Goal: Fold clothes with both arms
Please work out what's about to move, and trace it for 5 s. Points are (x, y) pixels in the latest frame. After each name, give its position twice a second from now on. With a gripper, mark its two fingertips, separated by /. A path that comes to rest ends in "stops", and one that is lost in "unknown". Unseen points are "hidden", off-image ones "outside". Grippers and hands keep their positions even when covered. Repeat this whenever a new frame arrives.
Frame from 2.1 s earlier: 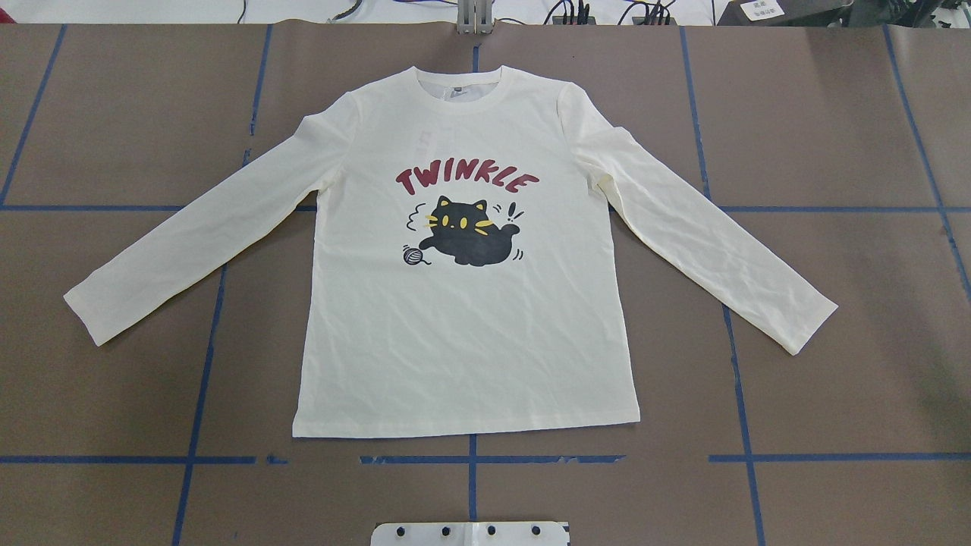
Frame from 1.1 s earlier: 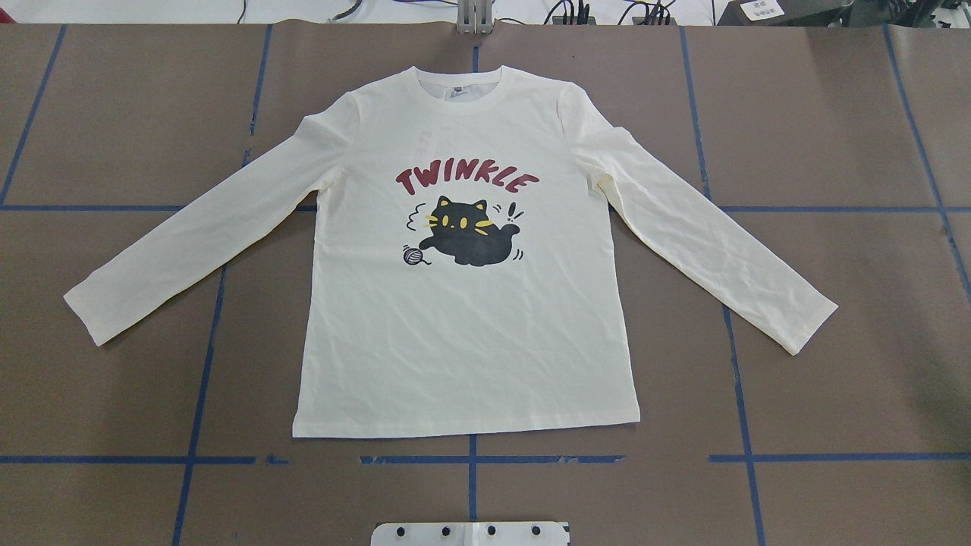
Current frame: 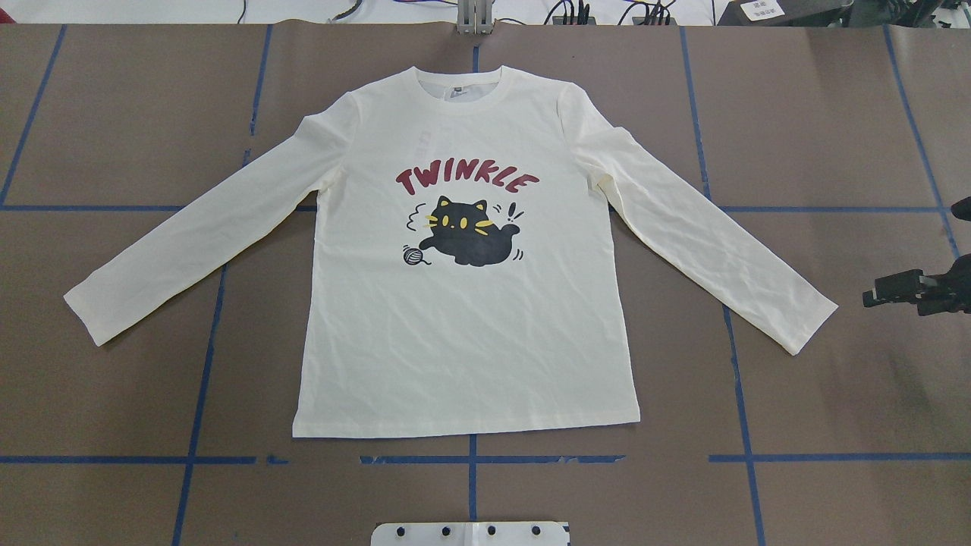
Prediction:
robot's right gripper: (836, 291)/(886, 303) (803, 296)/(851, 308) (810, 302)/(848, 312) (821, 307)/(827, 308) (824, 307)/(825, 308) (816, 302)/(844, 309) (814, 301)/(848, 309) (820, 304)/(838, 308) (825, 304)/(826, 305) (765, 269)/(765, 269) (592, 194)/(592, 195)

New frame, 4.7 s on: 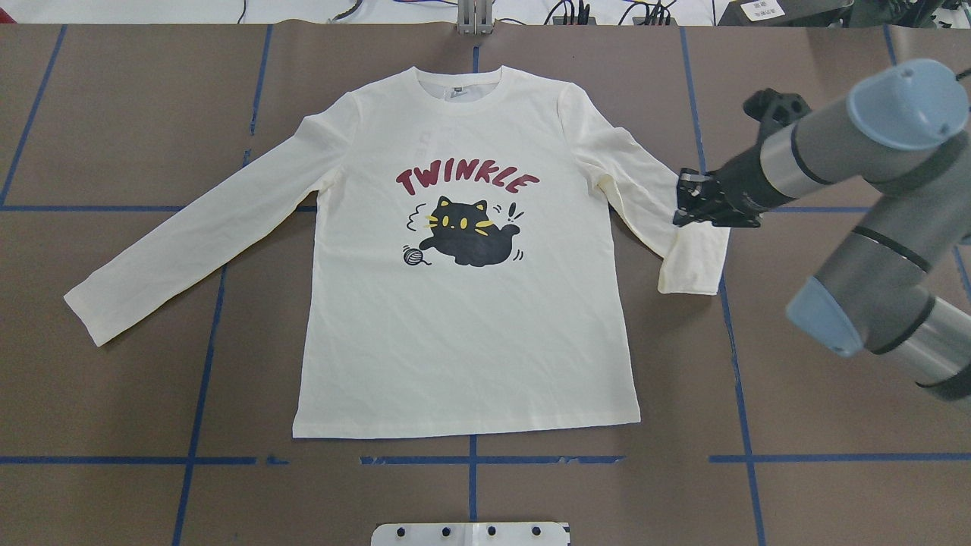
robot's left gripper: outside outside outside outside outside (1, 204)/(46, 217) (44, 252)/(88, 259) (64, 280)/(105, 284) (52, 297)/(90, 299) (55, 299)/(91, 301) (64, 298)/(92, 299)
robot's right gripper: (688, 226)/(688, 226) (517, 194)/(517, 194) (378, 217)/(379, 217) (344, 238)/(345, 239) (326, 236)/(340, 240) (330, 223)/(380, 241) (464, 202)/(515, 227) (609, 206)/(661, 223) (634, 205)/(686, 222) stops

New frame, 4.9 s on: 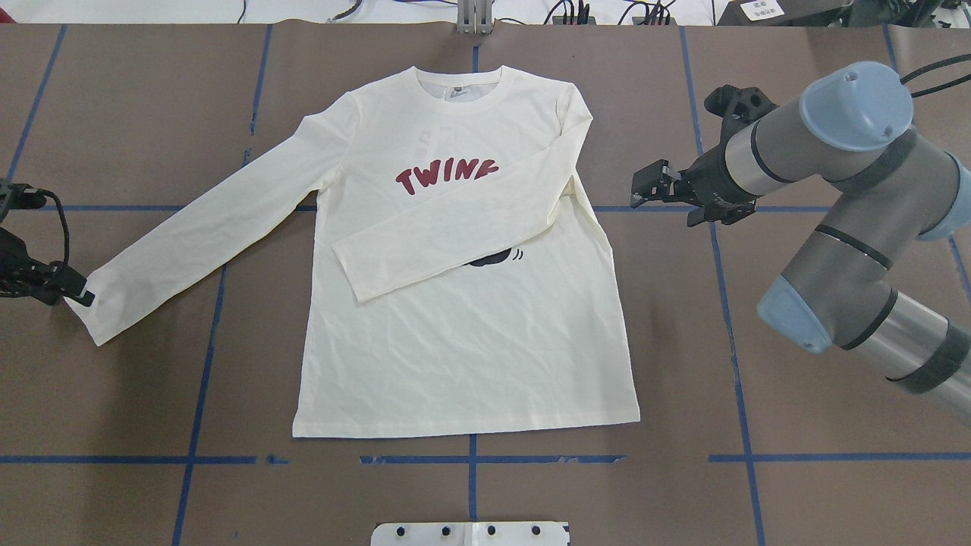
white long-sleeve shirt: (431, 258) (432, 258) (434, 258) (440, 258) (451, 256) (457, 258) (463, 259) stops
robot's left gripper: (61, 298)/(92, 300) (82, 297)/(85, 297) (101, 291)/(102, 291) (155, 245)/(156, 245) (302, 176)/(303, 175) (479, 214)/(481, 214) (566, 210)/(567, 209) (584, 216)/(586, 216) (582, 222)/(605, 215) (475, 208)/(514, 196) (379, 194)/(416, 184)
robot's right gripper: (634, 203)/(686, 220) (635, 203)/(687, 220) (638, 204)/(690, 221) (672, 215)/(724, 231) (742, 225)/(797, 236) (762, 221)/(817, 232) (772, 221)/(827, 233) (773, 222)/(829, 234) (772, 224)/(828, 236) (709, 261)/(763, 279) (634, 343)/(685, 369)

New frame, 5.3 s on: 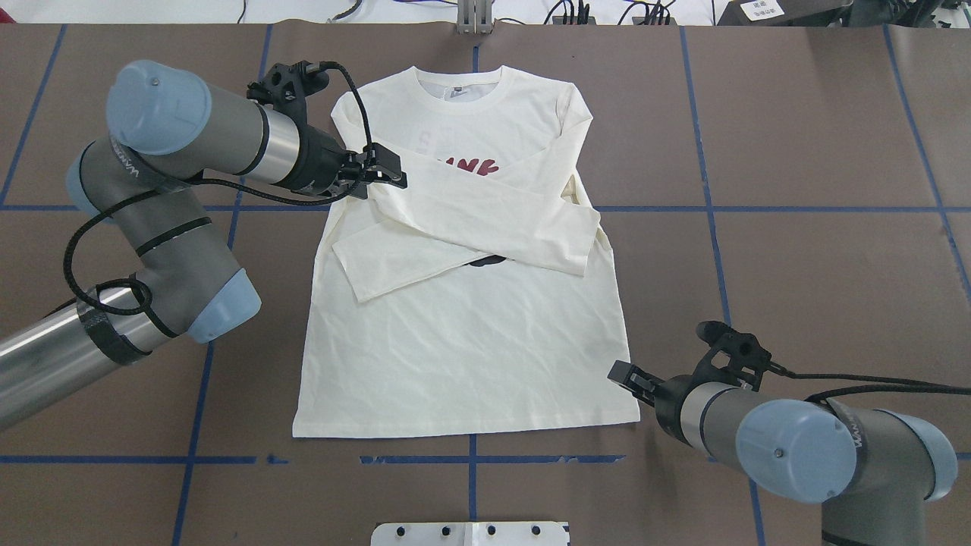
robot's left gripper: (369, 191)/(405, 182) (366, 193)/(402, 184) (367, 194)/(403, 184) (367, 194)/(403, 184) (366, 194)/(403, 184) (331, 226)/(367, 211) (284, 335)/(320, 319) (287, 408)/(324, 387) (288, 431)/(323, 411) (296, 430)/(315, 418) (310, 426)/(310, 426)
robot's right gripper: (618, 375)/(664, 402) (608, 397)/(652, 422) (613, 402)/(652, 424) (615, 407)/(650, 427) (628, 421)/(633, 424) (628, 419)/(629, 419) stops

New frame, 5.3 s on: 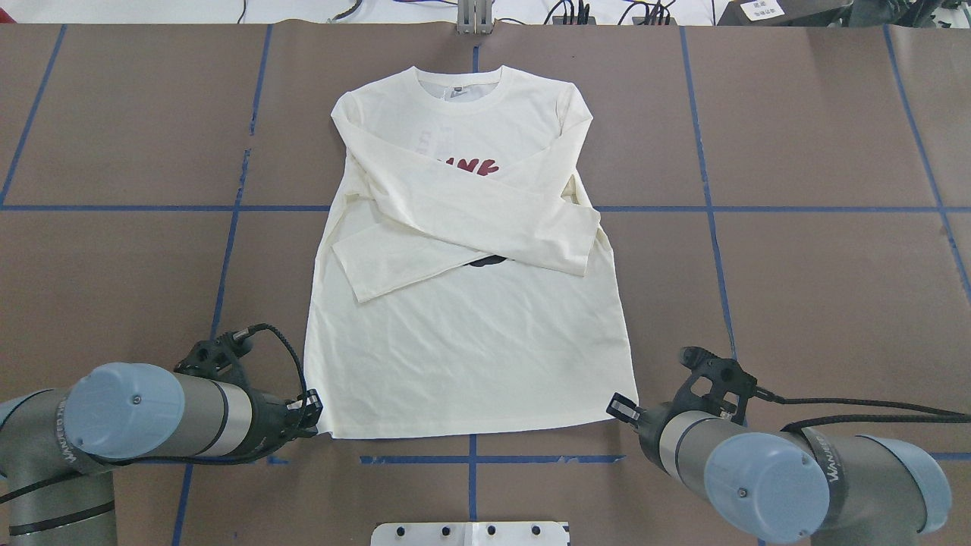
white long-sleeve shirt: (467, 259) (492, 307) (495, 315) (493, 254) (492, 237) (492, 227) (492, 220) stops
robot's left gripper: (315, 429)/(316, 429) (320, 460)/(320, 459) (323, 453)/(323, 452) (341, 295)/(341, 294) (340, 208)/(341, 207) (344, 173)/(344, 172) (343, 164)/(343, 164) (345, 164)/(346, 164) (327, 141)/(343, 135) (321, 140)/(346, 130) (313, 151)/(339, 141)
robot's right gripper: (638, 420)/(639, 420) (666, 473)/(667, 474) (683, 439)/(683, 439) (673, 311)/(673, 311) (655, 210)/(656, 210) (636, 161)/(637, 161) (633, 152)/(634, 152) (638, 154)/(639, 154) (633, 150)/(636, 152) (622, 162)/(657, 178) (623, 230)/(665, 258)

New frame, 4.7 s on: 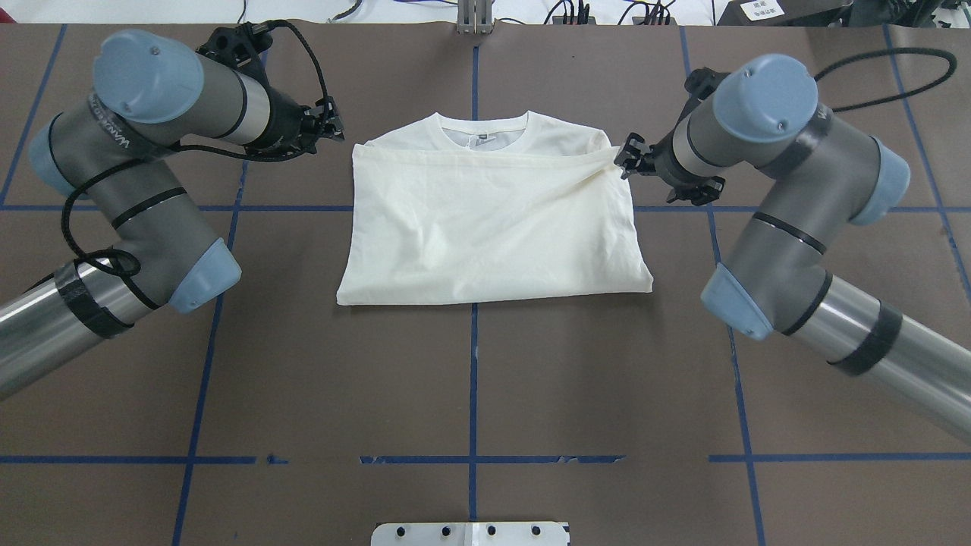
white long-sleeve shirt: (493, 214) (493, 214) (493, 214) (493, 214) (496, 217) (529, 247) (569, 307) (579, 332) (585, 352) (589, 364) (589, 364)
robot's left gripper: (314, 149)/(340, 138) (313, 152)/(339, 141) (314, 152)/(340, 141) (314, 151)/(340, 140) (312, 152)/(339, 141) (316, 150)/(342, 139) (327, 166)/(355, 155) (362, 231)/(392, 215) (385, 296)/(411, 276) (388, 325)/(412, 307) (393, 323)/(410, 311)
robot's right gripper: (629, 190)/(670, 214) (616, 251)/(657, 279) (621, 267)/(660, 293) (632, 278)/(645, 287) (638, 280)/(639, 280) (672, 333)/(673, 333) (669, 477)/(672, 479) (653, 496)/(686, 514) (657, 319)/(715, 358) (676, 265)/(732, 300) (678, 264)/(734, 298)

